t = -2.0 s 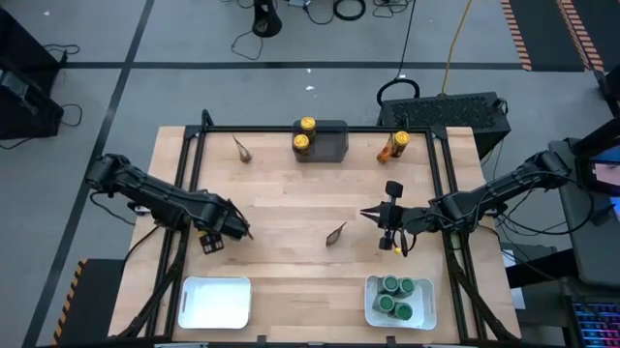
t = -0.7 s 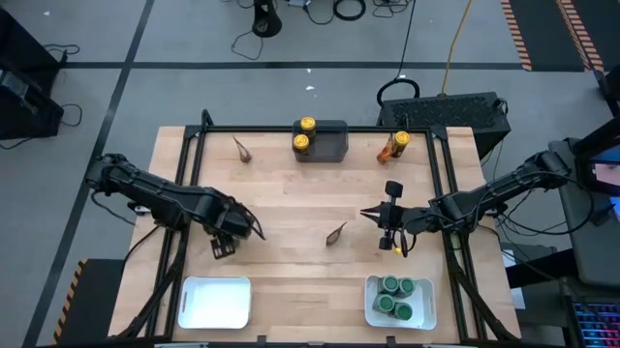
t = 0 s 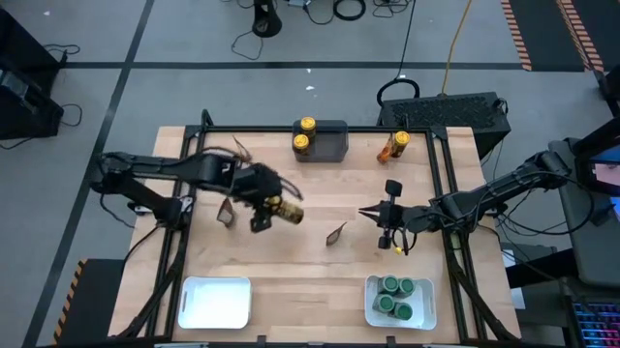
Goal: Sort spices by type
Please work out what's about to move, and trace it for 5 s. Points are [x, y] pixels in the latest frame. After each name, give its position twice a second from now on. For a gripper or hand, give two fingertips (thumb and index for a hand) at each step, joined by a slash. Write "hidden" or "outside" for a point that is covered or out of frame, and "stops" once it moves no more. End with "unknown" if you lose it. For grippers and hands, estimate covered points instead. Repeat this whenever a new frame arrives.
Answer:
yellow-lidded spice jar: [287, 211] [310, 170] [329, 133] [326, 132] [323, 141] [325, 144] [329, 143] stops
hand on the left: outside outside outside [296, 344]/[290, 320] [297, 342]/[292, 317] [300, 342]/[296, 318] [303, 342]/[299, 318] [305, 343]/[302, 319] [307, 336]/[305, 311] [309, 328]/[308, 303] [305, 326]/[305, 302]
robot's left gripper: [276, 196]/[278, 212] [305, 161]/[307, 177] [320, 120]/[322, 135] [312, 120]/[313, 135] [314, 126]/[315, 140] [316, 128]/[316, 142] [317, 127]/[316, 144] [321, 127]/[321, 144] [331, 123]/[331, 140] [331, 125]/[331, 141] [325, 127]/[327, 141]
robot's right gripper: [360, 211]/[360, 210] [357, 188]/[357, 187] [357, 163]/[357, 162] [360, 157]/[360, 156] [360, 157]/[360, 157] [360, 158]/[361, 158] [361, 159]/[361, 159] [361, 160]/[361, 160] [362, 161]/[362, 161] [362, 170]/[362, 169] [362, 170]/[362, 169]

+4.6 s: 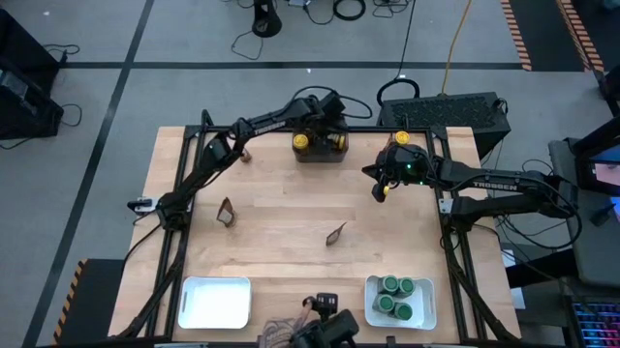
hand on the left: [309, 327]/[309, 302] [304, 326]/[304, 302] [298, 326]/[299, 303] [297, 327]/[297, 304] [296, 328]/[296, 305] [296, 328]/[296, 306] [296, 329]/[296, 306] [294, 330]/[295, 309] stops
robot's left gripper: [329, 125]/[329, 141] [324, 128]/[325, 142] [321, 129]/[322, 144] [318, 132]/[319, 146] [318, 134]/[318, 145] [318, 135]/[318, 144] [318, 135]/[319, 143] [319, 131]/[319, 139] [321, 126]/[322, 132] [318, 131]/[319, 141] [316, 136]/[318, 148]

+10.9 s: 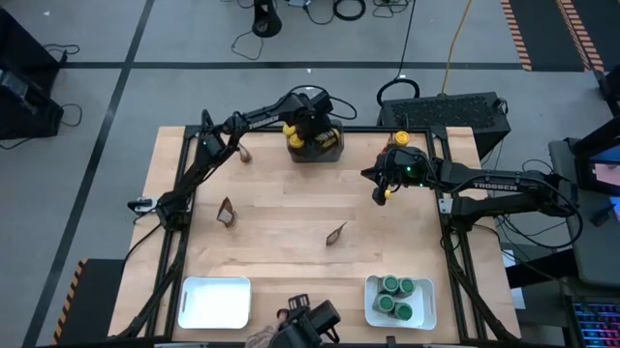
yellow-lidded spice jar: [326, 139] [327, 139] [328, 138] [329, 139] [330, 140] [330, 140] [330, 140] [330, 139] [328, 147] [323, 163] [319, 178]
hand on the left: [289, 333]/[283, 313] [289, 333]/[283, 313] [289, 333]/[284, 313] [290, 334]/[285, 314] [294, 338]/[290, 319] [297, 341]/[292, 322] [298, 342]/[294, 322] [300, 343]/[296, 323] outside outside outside
robot's left gripper: [309, 137]/[313, 149] [308, 136]/[313, 148] [312, 134]/[316, 147] [312, 131]/[316, 144] [317, 131]/[323, 142] [319, 136]/[325, 147] [318, 142]/[325, 153] [319, 144]/[325, 153] [323, 132]/[327, 142] [317, 139]/[318, 150] [310, 176]/[306, 189]
robot's right gripper: [361, 173]/[361, 173] [361, 173]/[361, 173] [361, 173]/[361, 172] [361, 173]/[361, 172] [361, 173]/[361, 173] [361, 175]/[361, 175] [361, 175]/[361, 175] [361, 175]/[361, 175] [361, 175]/[361, 174] [355, 174]/[355, 172] [348, 194]/[346, 176]

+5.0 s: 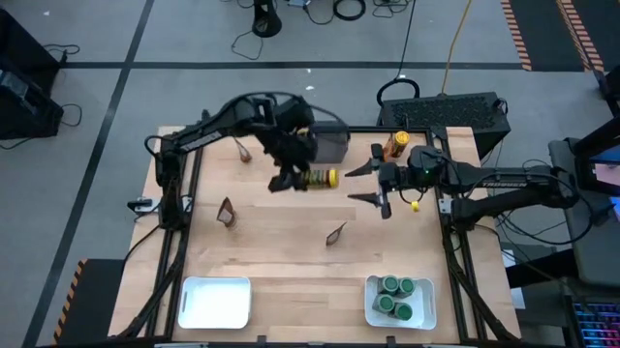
yellow-lidded spice jar: [319, 178] [323, 198] [328, 195] [328, 195] [328, 195] [329, 185] [329, 163] [329, 140] [322, 143] [317, 145] [317, 146]
hand on the right: outside outside outside outside outside outside outside outside outside [339, 346]/[350, 335] [369, 346]/[381, 336]
robot's left gripper: [310, 176]/[306, 189] [315, 195]/[309, 207] [322, 191]/[316, 204] [321, 191]/[316, 204] [321, 186]/[316, 201] [305, 176]/[300, 192] [276, 175]/[272, 192] [291, 202]/[289, 220] stops
robot's right gripper: [348, 194]/[346, 176] [345, 217]/[340, 190] [335, 215]/[332, 187] [336, 212]/[333, 187] [335, 203]/[335, 187] [337, 204]/[336, 187] [339, 168]/[343, 153] [330, 141]/[334, 130] [318, 143]/[323, 133] [316, 152]/[321, 140] [317, 148]/[322, 131]

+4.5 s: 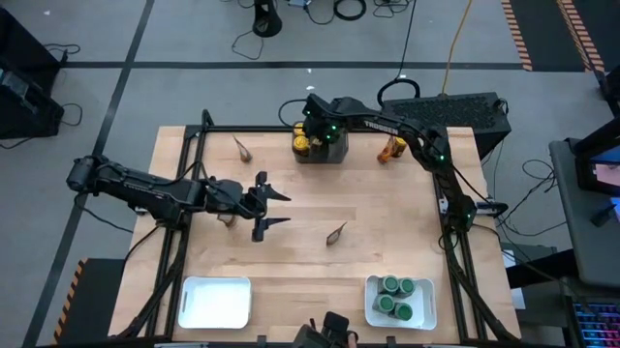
yellow-lidded spice jar: [399, 144] [399, 144] [399, 144] [399, 144] [399, 144] [399, 144] [399, 144] [399, 144] [399, 144] [399, 144] [396, 126]
hand on the right: [339, 346]/[351, 334] [372, 346]/[383, 336] [419, 346]/[431, 341] outside [457, 345]/[469, 335] [452, 339]/[464, 330] [449, 338]/[460, 329] [450, 339]/[460, 331] [452, 341]/[462, 333] [454, 342]/[464, 335] [459, 345]/[471, 337]
robot's left gripper: [291, 200]/[290, 219] [291, 200]/[291, 219] [292, 200]/[291, 219] [292, 199]/[291, 218] [299, 174]/[305, 191] stops
robot's right gripper: [316, 152]/[321, 140] [317, 146]/[323, 130] [361, 130]/[370, 115] [396, 140]/[406, 125] [404, 147]/[409, 131] [400, 147]/[403, 130] [399, 148]/[402, 131] [399, 149]/[402, 132] [402, 144]/[405, 133] [402, 144]/[405, 133] [403, 127]/[408, 117]

